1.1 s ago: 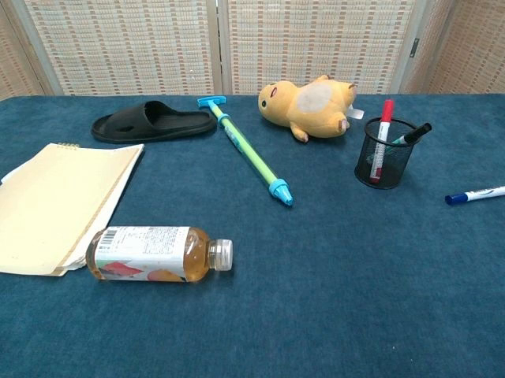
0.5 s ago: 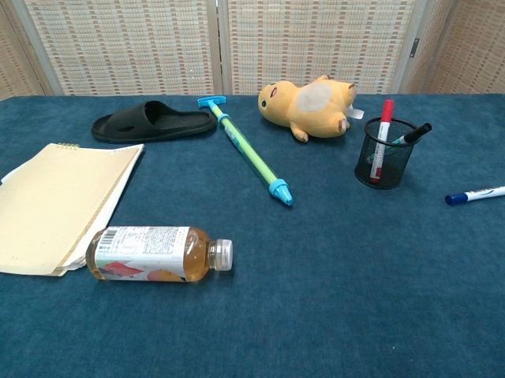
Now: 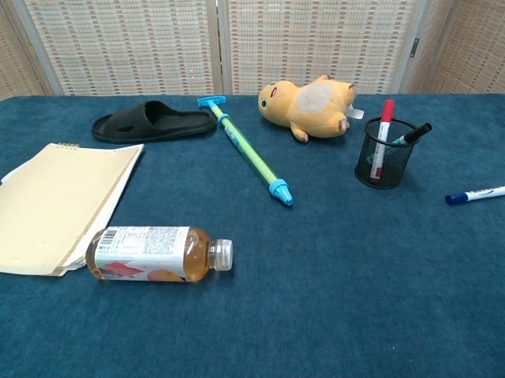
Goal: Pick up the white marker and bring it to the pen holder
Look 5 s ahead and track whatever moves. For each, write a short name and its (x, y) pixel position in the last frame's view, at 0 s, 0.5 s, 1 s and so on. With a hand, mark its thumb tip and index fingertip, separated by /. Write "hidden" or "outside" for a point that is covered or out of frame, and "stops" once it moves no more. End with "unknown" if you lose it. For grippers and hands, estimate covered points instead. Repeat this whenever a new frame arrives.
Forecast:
white marker with blue cap: (491, 193) (491, 193) (490, 193) (488, 192) (488, 191) (487, 193) (477, 190) (470, 175) (467, 151) (458, 126) (449, 103)
black five-fingered robot hand: outside outside outside outside (503, 197)/(503, 182) (503, 198)/(503, 184) (503, 191)/(501, 178) (503, 173)/(503, 159) (503, 148)/(503, 133) (493, 122)/(496, 107) (474, 101)/(480, 85)

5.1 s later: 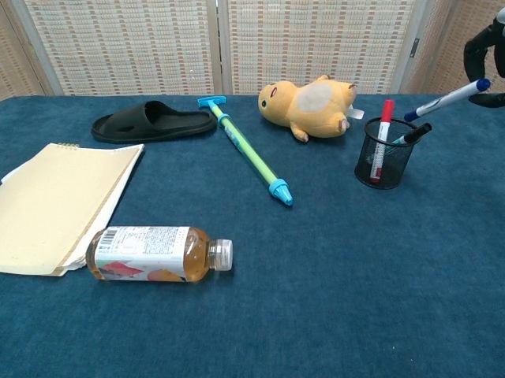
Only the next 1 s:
white marker with blue cap: (447, 100) (425, 108) (423, 117)
black five-fingered robot hand: (471, 98)/(477, 82) (446, 107)/(452, 92) (443, 117)/(450, 102)

